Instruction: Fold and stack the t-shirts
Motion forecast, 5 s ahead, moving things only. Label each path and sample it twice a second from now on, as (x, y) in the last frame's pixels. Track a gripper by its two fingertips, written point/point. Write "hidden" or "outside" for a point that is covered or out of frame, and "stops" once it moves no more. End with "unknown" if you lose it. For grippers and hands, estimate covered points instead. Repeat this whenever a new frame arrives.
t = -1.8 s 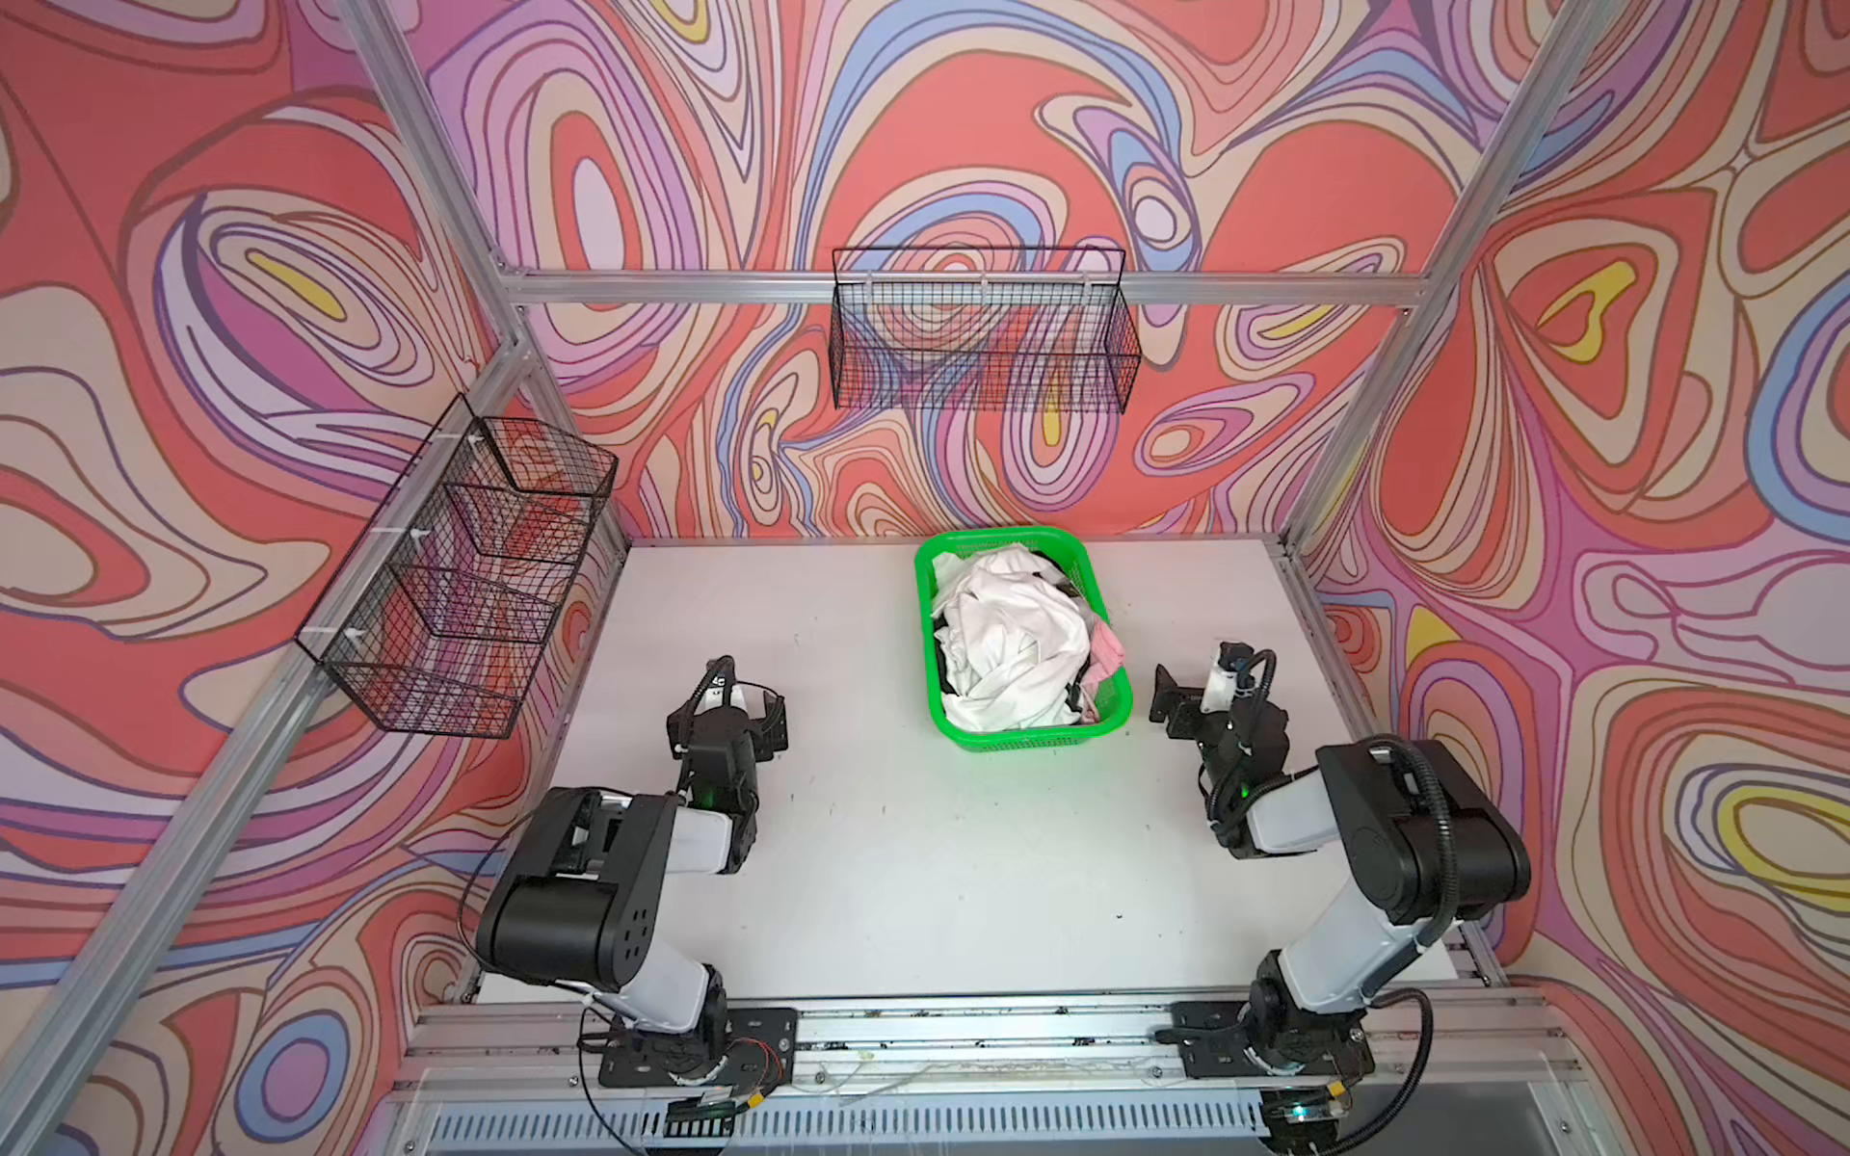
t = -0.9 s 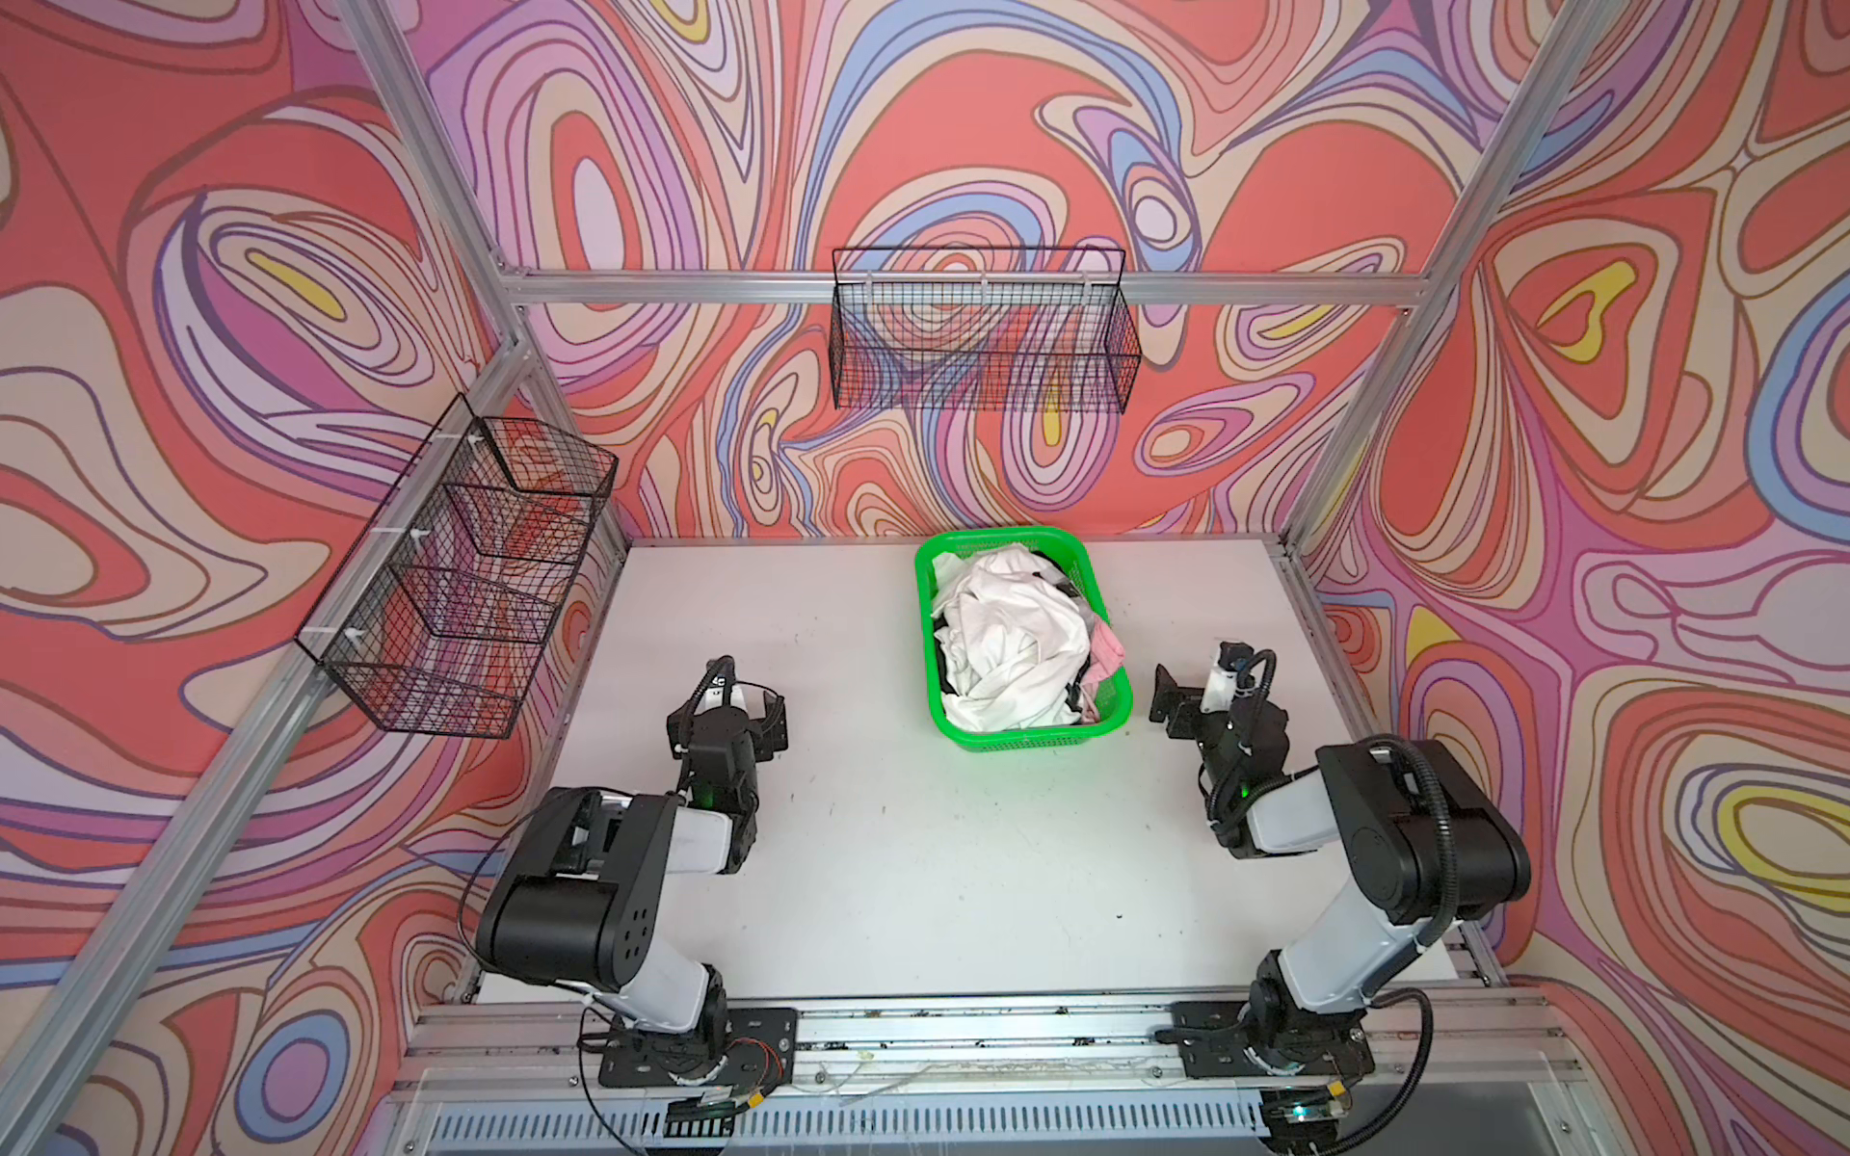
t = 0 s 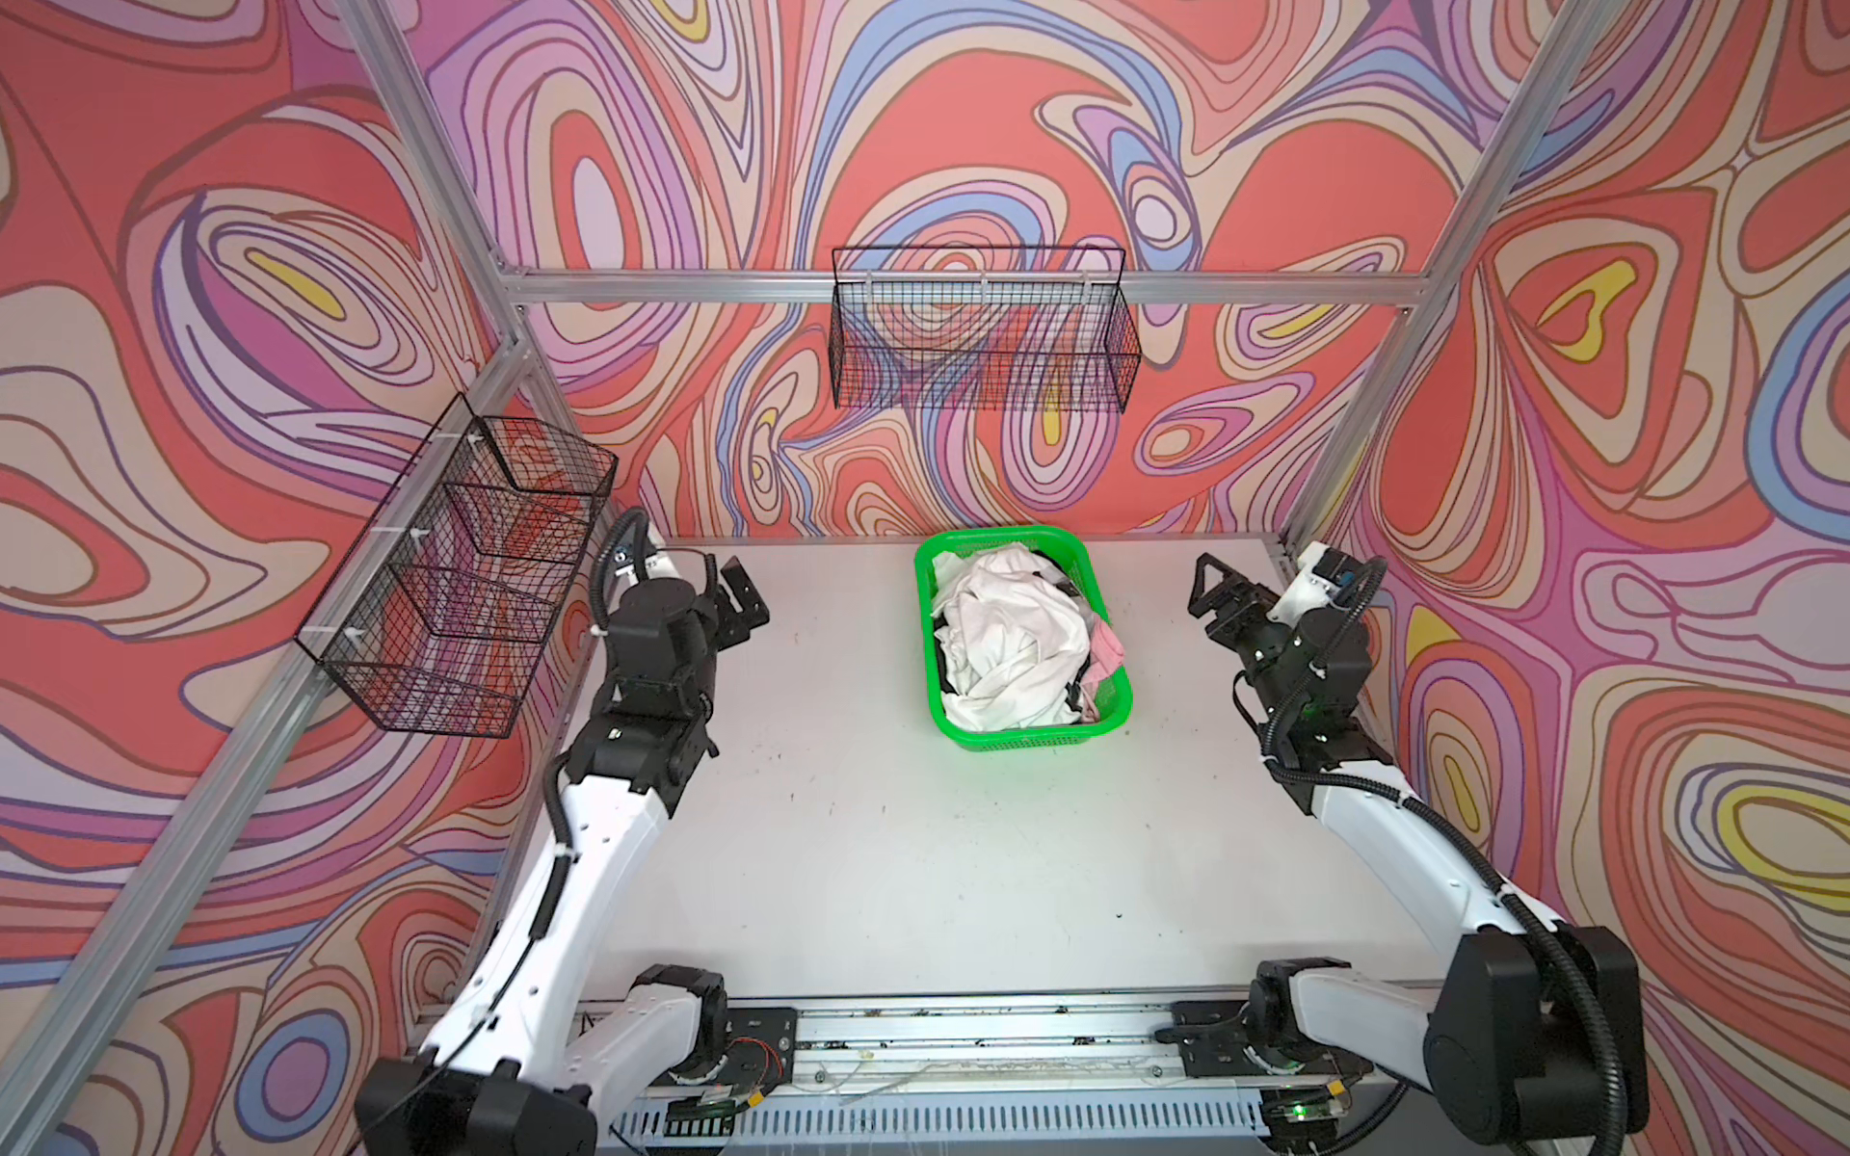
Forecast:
green plastic basket: (1020, 639) (1020, 639) (1020, 639) (1020, 639) (1020, 639) (1007, 632) (1014, 643) (1215, 662) (1223, 613) (1243, 595) (1260, 590)
white t-shirt with black print: (1009, 639) (1009, 639) (1009, 639) (1009, 639) (1009, 639) (998, 632) (1009, 643) (1203, 658) (1217, 607) (1234, 590) (1252, 581)
pink t-shirt: (1099, 656) (1099, 656) (1099, 656) (1099, 656) (1099, 656) (1092, 641) (1105, 629) (1307, 676) hidden hidden hidden
robot's left gripper: (660, 594)/(739, 564) (677, 702)/(752, 670) (692, 723)/(766, 691) (710, 728)/(780, 698) (715, 729)/(784, 700) (721, 731)/(789, 703) (726, 734)/(793, 705) (737, 738)/(801, 710) stops
robot's right gripper: (1201, 557)/(1250, 587) (1051, 613)/(1108, 626) (1016, 724)/(1076, 747) (1032, 727)/(1074, 765) (1020, 729)/(1044, 756) (1023, 723)/(1035, 741) (1052, 721)/(1055, 726) (1255, 765)/(1256, 770) (1267, 704)/(1268, 709) (1280, 680)/(1281, 685) (1286, 667)/(1288, 685)

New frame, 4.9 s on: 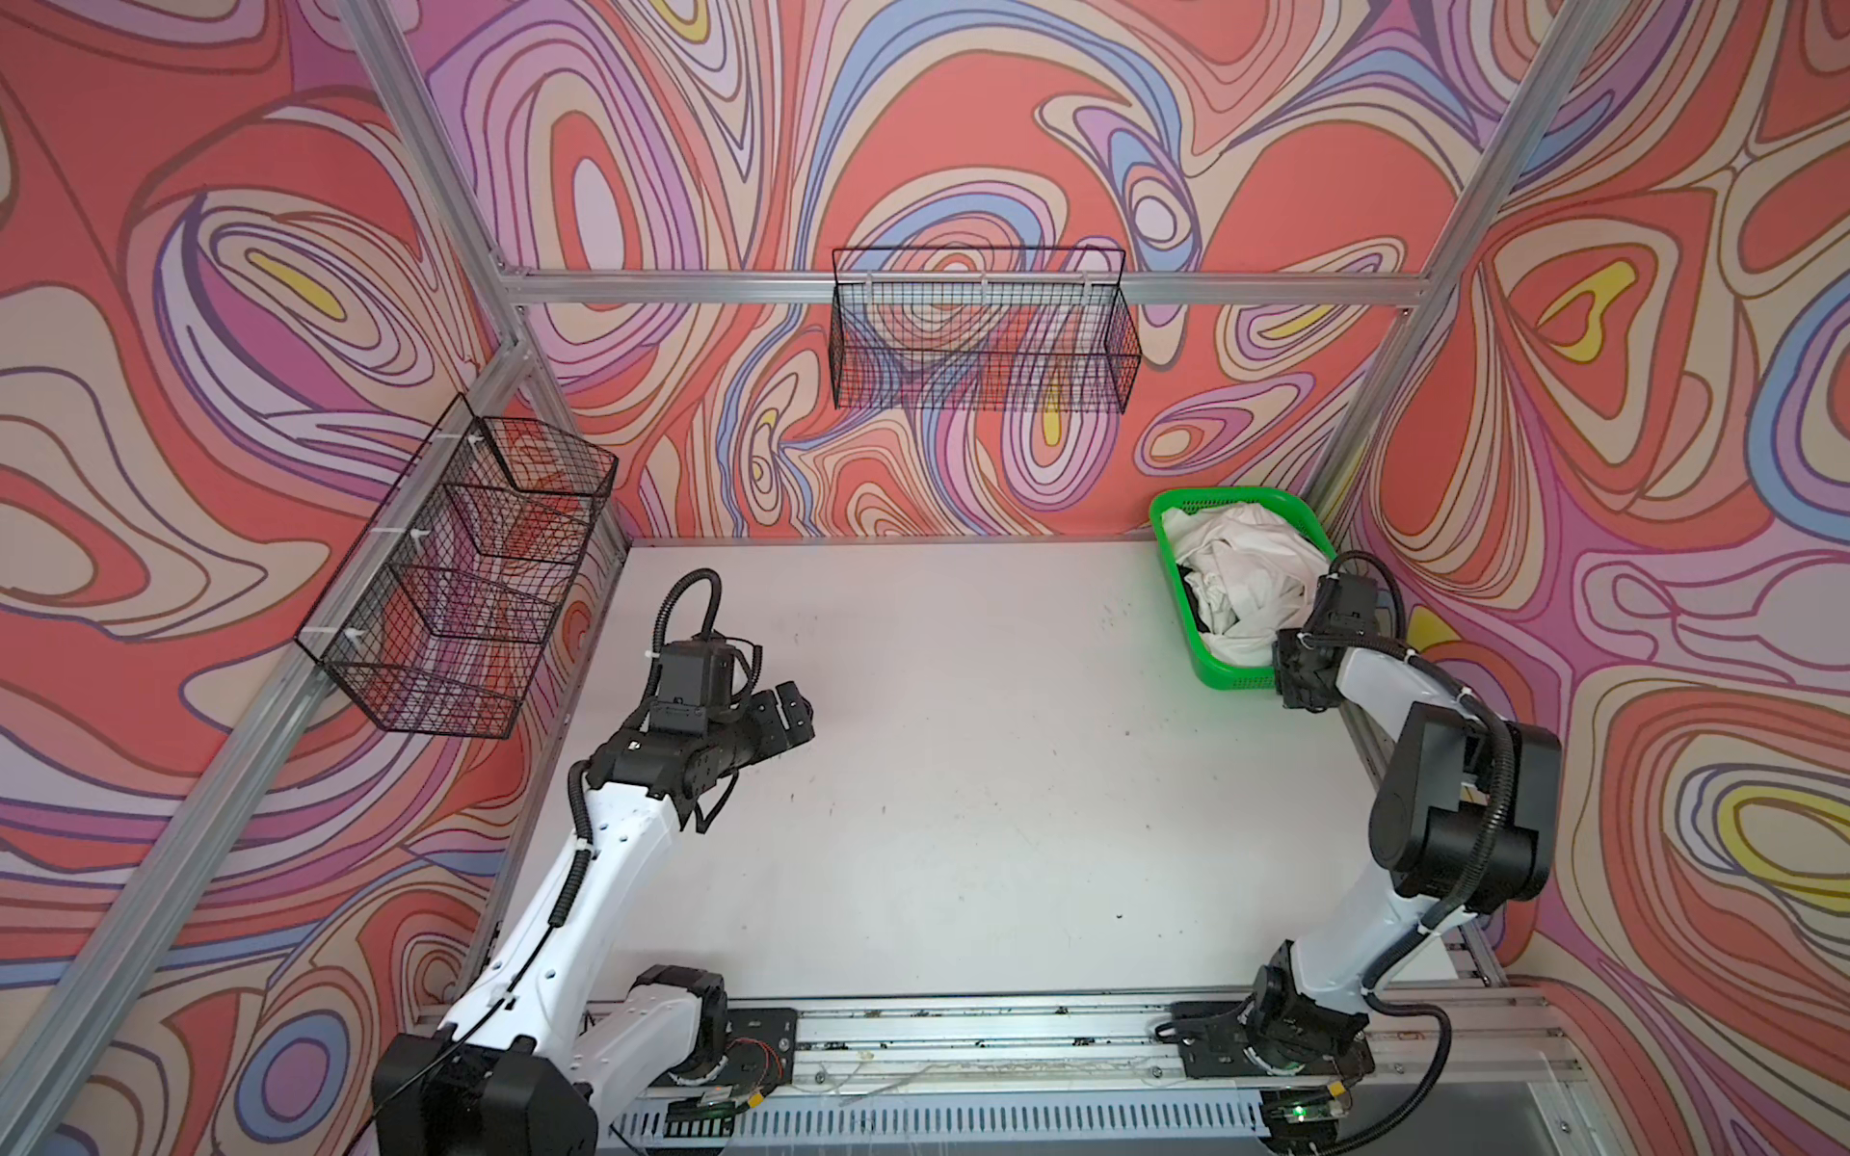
white t-shirt with black print: (1252, 581) (1252, 581) (1252, 581) (1252, 581) (1254, 585) (1243, 546) (1128, 563) (949, 660) (837, 774) (931, 795) (931, 795)
robot's left gripper: (748, 735)/(811, 709) (750, 734)/(817, 707) (717, 751)/(790, 722) (717, 751)/(790, 722) (721, 751)/(794, 722) (723, 752)/(795, 723) (721, 751)/(793, 722) (670, 754)/(746, 716) (609, 779)/(689, 728) stops
robot's right gripper: (1287, 668)/(1288, 679) (1315, 625)/(1328, 687) (1286, 590)/(1305, 632) (1280, 607)/(1280, 607) (1306, 559)/(1306, 559) (1274, 441)/(1274, 441) (1148, 330)/(1148, 330) (894, 427)/(894, 427) (996, 615)/(996, 615) (1110, 651)/(1163, 678) (880, 696)/(929, 676)

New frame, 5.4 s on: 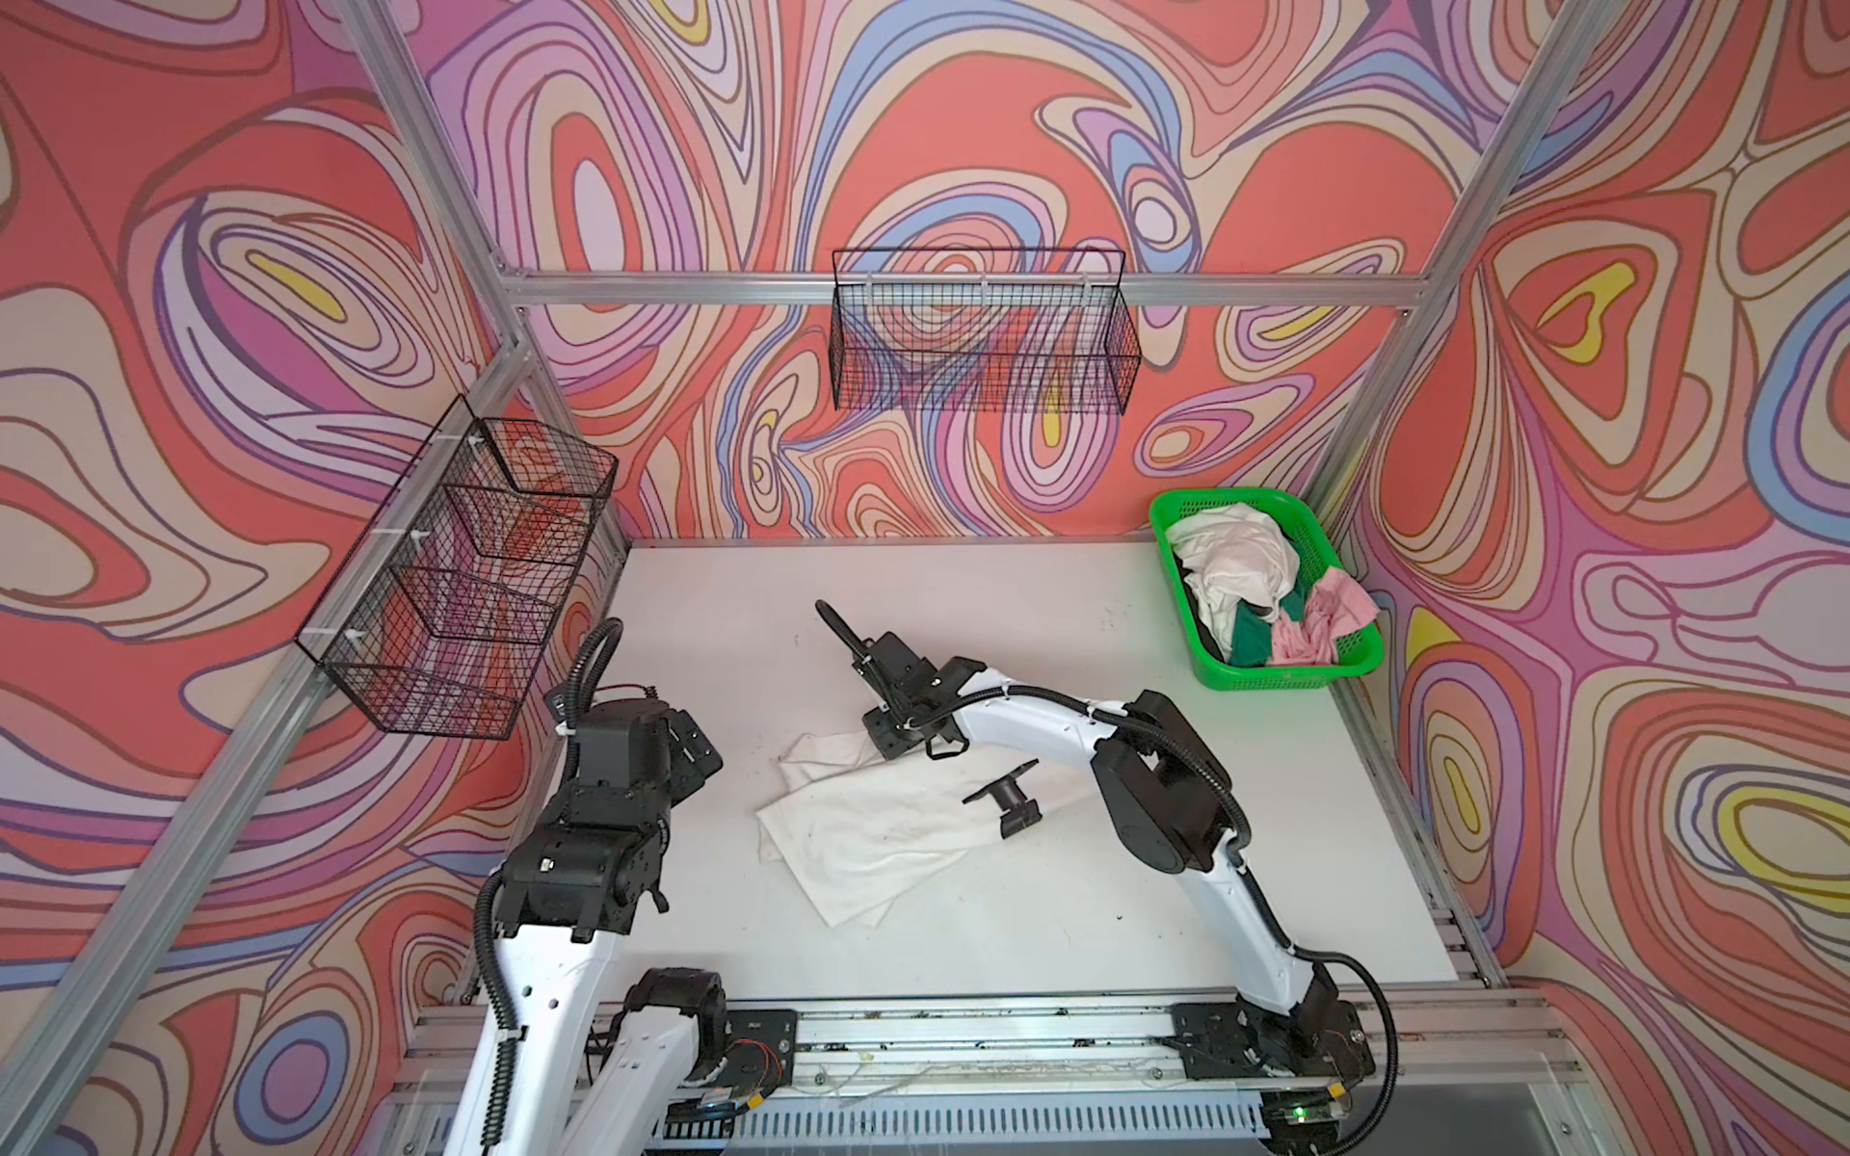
white t-shirt with black print: (931, 795) (914, 790) (874, 676) (885, 689) (911, 740) (936, 792) (928, 786) (890, 714) (872, 727) (866, 746) (862, 765)
robot's left gripper: (604, 781)/(684, 728) (606, 781)/(685, 728) (658, 755)/(733, 714) (766, 724)/(825, 712) (835, 724)/(886, 735) (865, 714)/(886, 727) (839, 673)/(840, 673) (785, 560)/(787, 560) (791, 558)/(793, 558) (808, 572)/(809, 572) (806, 584)/(807, 584)
robot's right gripper: (878, 734)/(904, 717) (892, 709)/(892, 709) (889, 556)/(889, 556) (932, 639)/(932, 639) (932, 659)/(932, 659) (928, 679)/(928, 679) (950, 689)/(950, 689) (974, 637)/(974, 637) (979, 634)/(986, 626) (947, 684)/(972, 654) (869, 795)/(893, 760)

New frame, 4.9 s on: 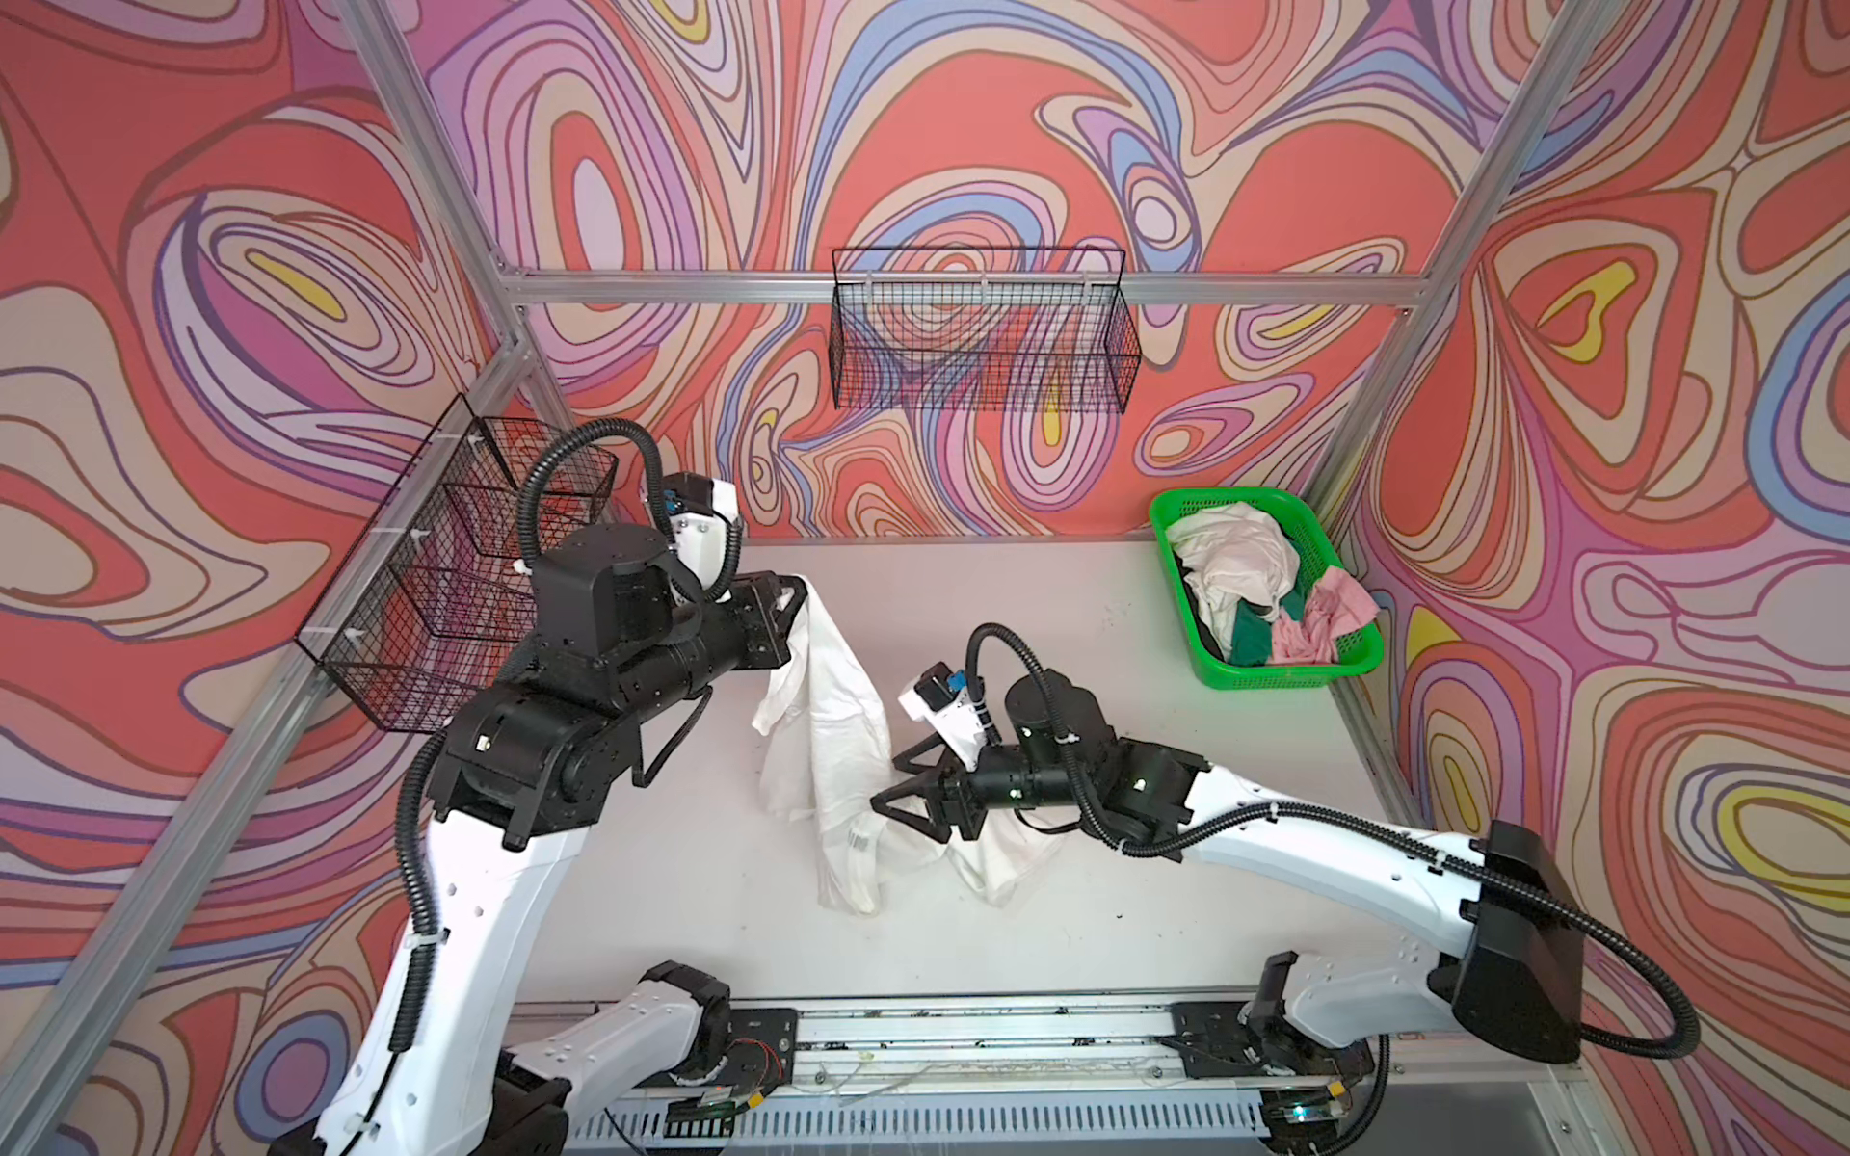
white t-shirt with black print: (861, 763) (877, 777) (897, 791) (900, 796) (902, 797) (911, 793) (955, 765) (1048, 662) (1053, 652) (1041, 661) (1034, 683)
robot's left gripper: (805, 584)/(807, 584) (834, 627)/(835, 627) (903, 655)/(905, 654) (901, 654)/(902, 653) (913, 653)/(913, 652) (915, 659)/(926, 638) (787, 664)/(849, 620) (831, 769)/(901, 773) (907, 766)/(977, 803) (836, 719)/(908, 728) (955, 712)/(1010, 746)
robot's right gripper: (873, 801)/(895, 765) (889, 738)/(919, 711) (885, 720)/(916, 689) (875, 728)/(902, 706) (874, 709)/(897, 698) (907, 698)/(907, 698) (1030, 607)/(1030, 607) (1055, 473)/(1055, 473) (1027, 494)/(1027, 494) (1006, 530)/(1006, 530) (976, 577)/(976, 577)

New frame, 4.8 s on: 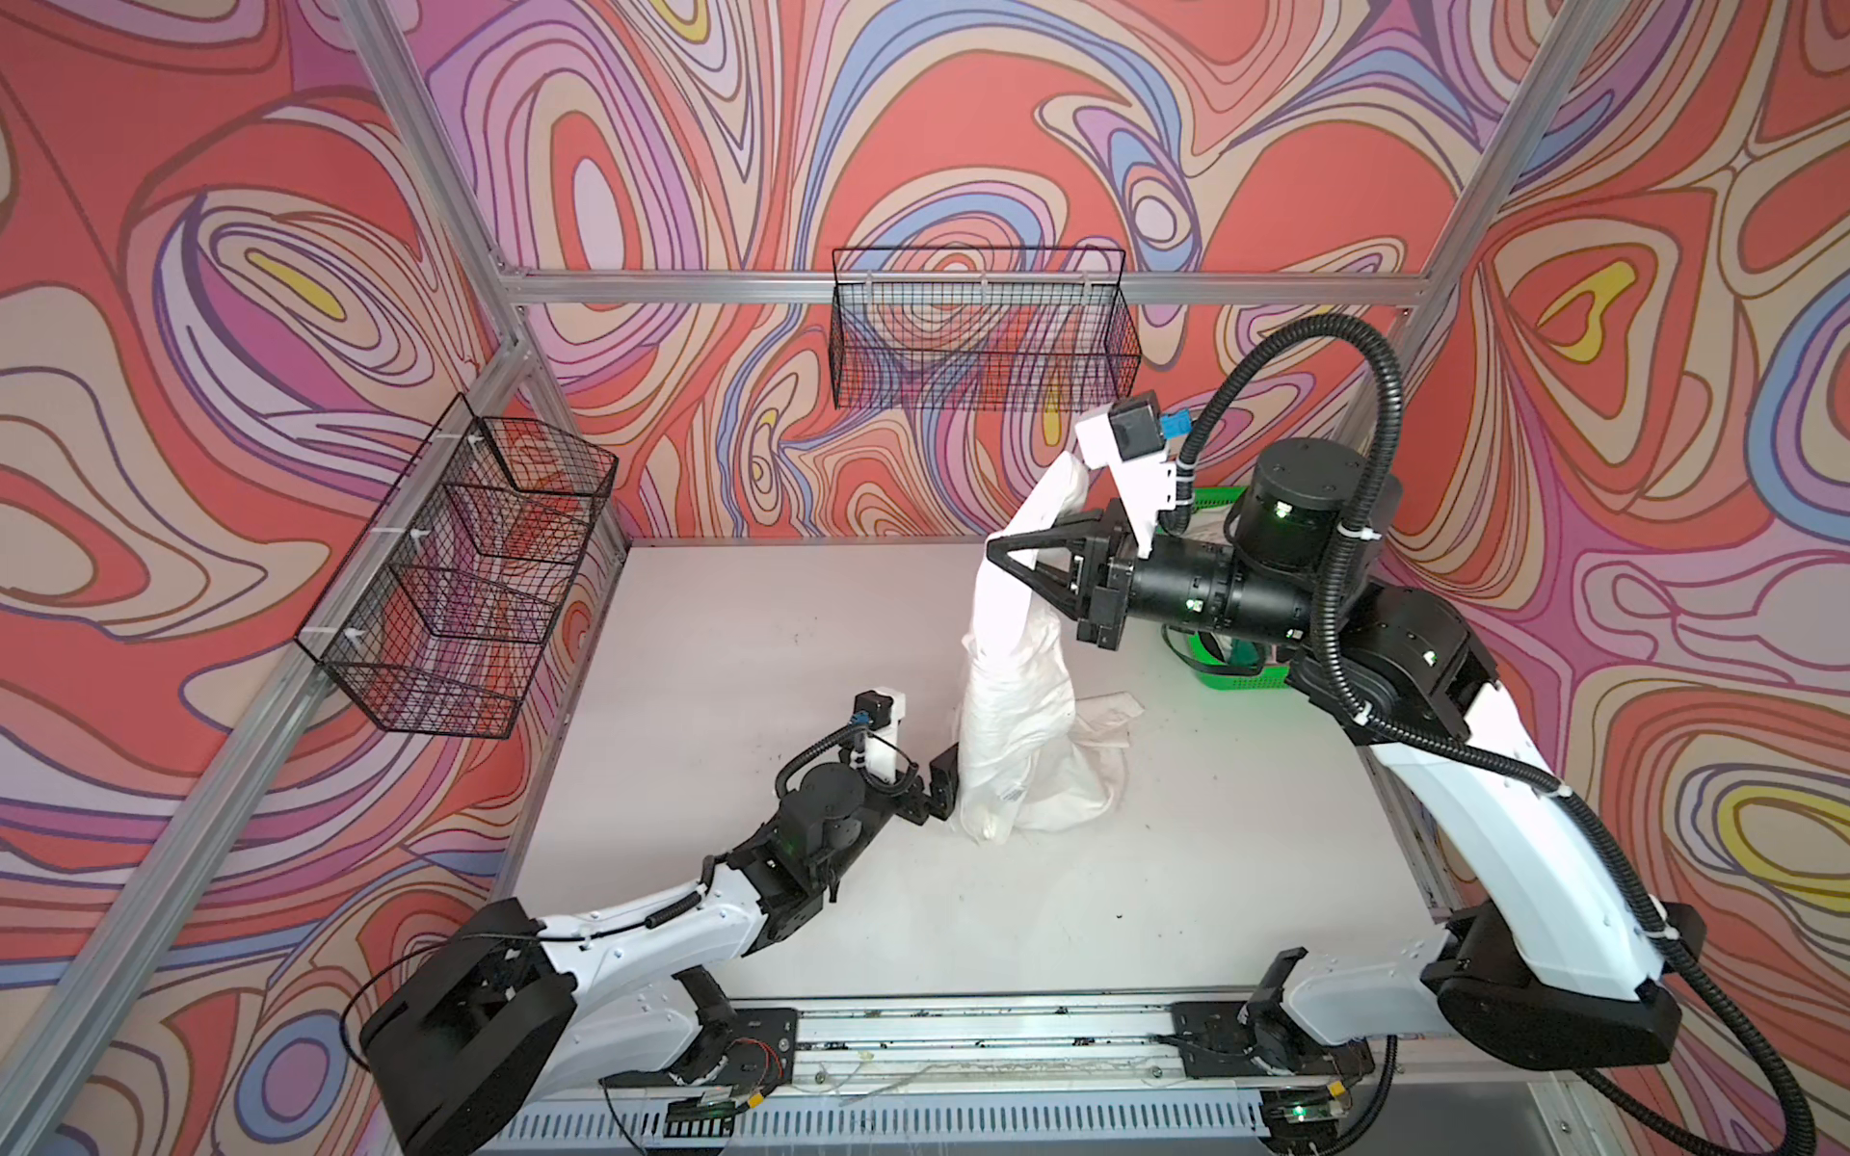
white t-shirt with black print: (1038, 665) (1030, 704) (1026, 726) (1046, 702) (1051, 664) (1029, 602) (1007, 513) (1001, 511) (1008, 586) (1014, 661) (1019, 695)
robot's left gripper: (905, 716)/(968, 743) (973, 709)/(1009, 734) (978, 699)/(1012, 725) (963, 680)/(966, 681) (870, 614)/(873, 615) (829, 659)/(832, 660) (803, 454)/(806, 455) (900, 686)/(902, 687) (868, 757)/(934, 769) (897, 864)/(959, 851) (952, 844)/(1011, 829)
robot's right gripper: (986, 549)/(986, 549) (992, 586)/(992, 586) (998, 605)/(998, 605) (1088, 550)/(1088, 550) (1176, 476)/(1176, 476) (1143, 402)/(1143, 402) (1179, 260)/(1179, 260) (1217, 487)/(1217, 487) (1215, 575)/(1215, 575) (1206, 570)/(1206, 570) (1203, 564)/(1203, 564)

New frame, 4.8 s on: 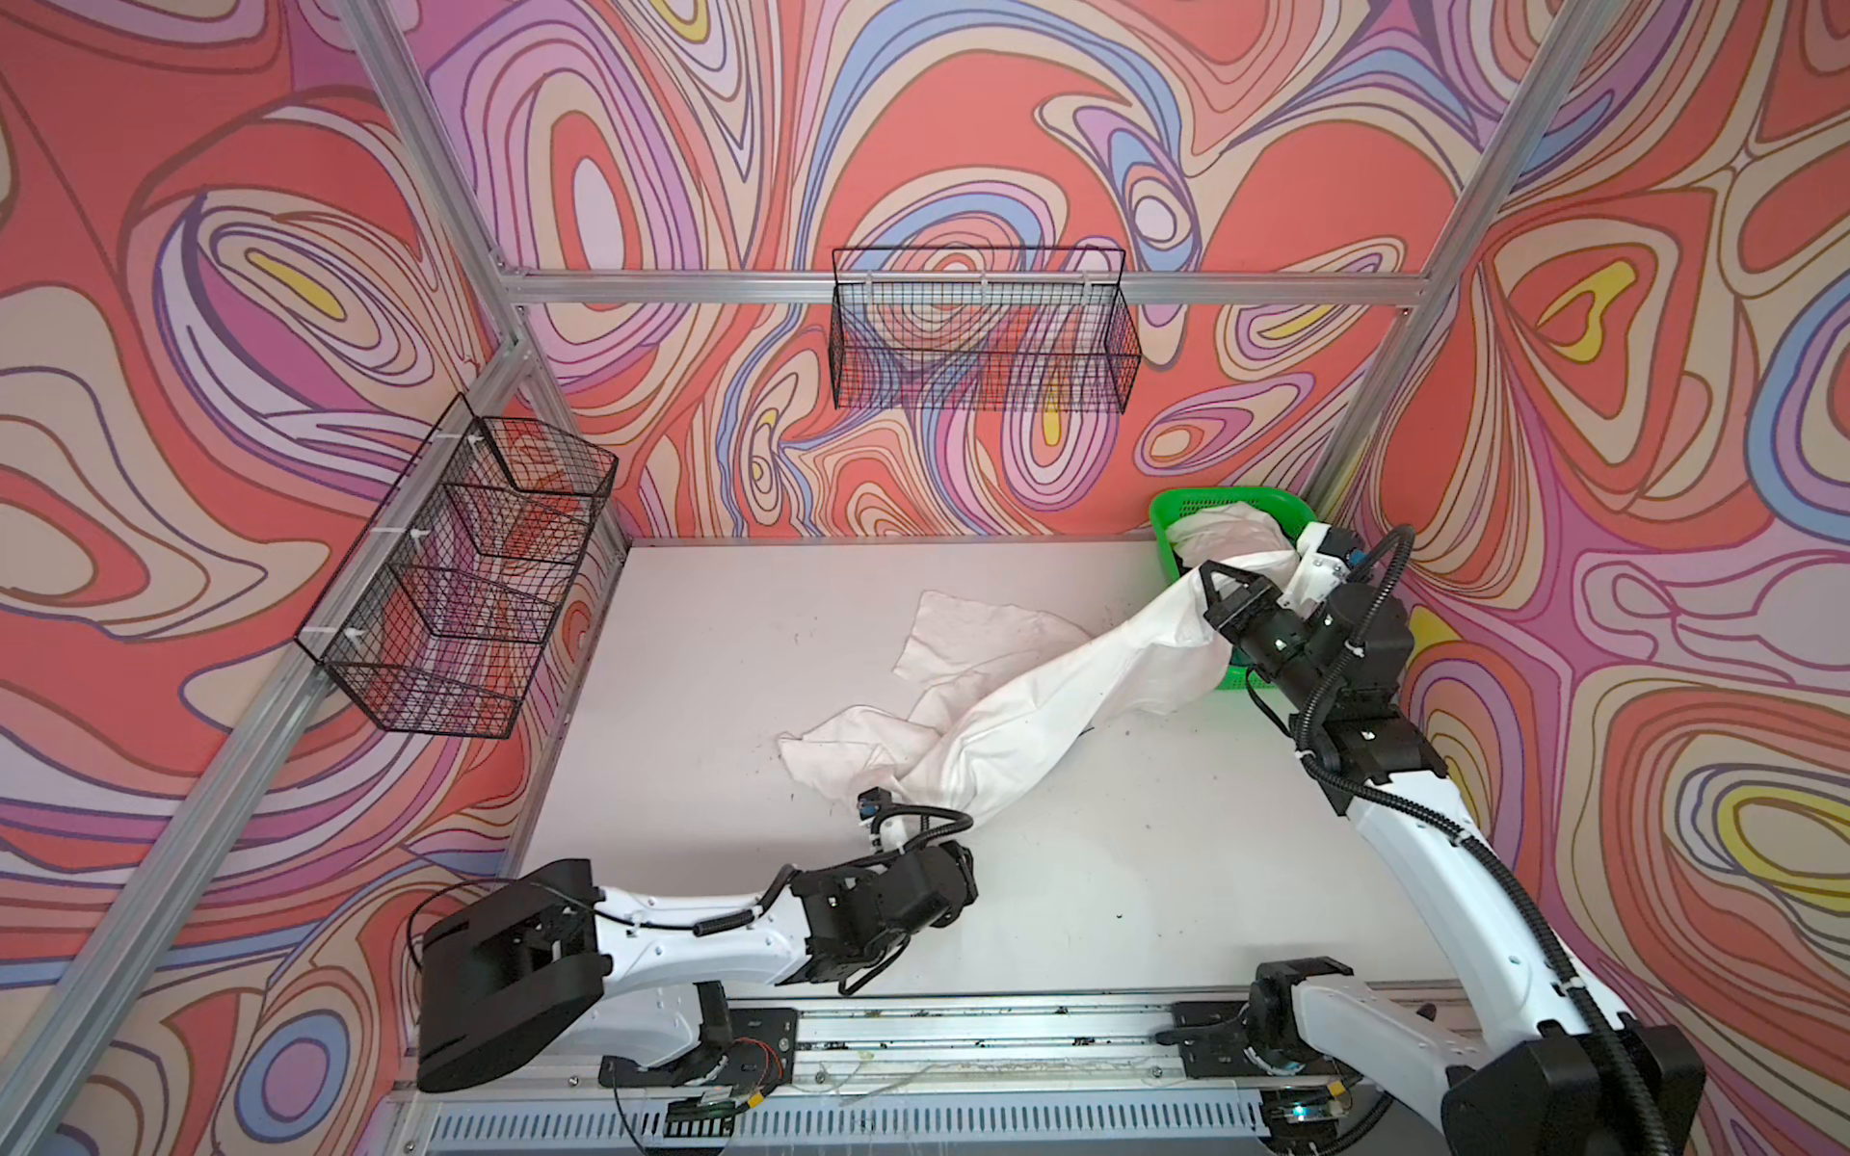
white t-shirt with black print: (1017, 696) (1021, 692) (1024, 688) (1025, 683) (1028, 674) (1035, 665) (951, 532) (983, 489) (1055, 645) (1024, 780) (1017, 810)
robot's left gripper: (915, 874)/(971, 855) (984, 819)/(1043, 827) (973, 815)/(1022, 840) (952, 796)/(963, 802) (920, 797)/(921, 798) (844, 797)/(845, 798) (699, 465)/(700, 465) (669, 424)/(671, 424) (785, 712)/(786, 712) (804, 867)/(805, 867) (823, 887)/(863, 901)
robot's right gripper: (1205, 564)/(1205, 564) (1202, 560)/(1202, 560) (1202, 555)/(1202, 555) (1203, 549)/(1203, 549) (1214, 532)/(1214, 532) (1211, 522)/(1211, 522) (1165, 286)/(1165, 286) (1219, 273)/(1219, 273) (1266, 579)/(1266, 579) (1271, 755)/(1271, 755) (1279, 841)/(1286, 847)

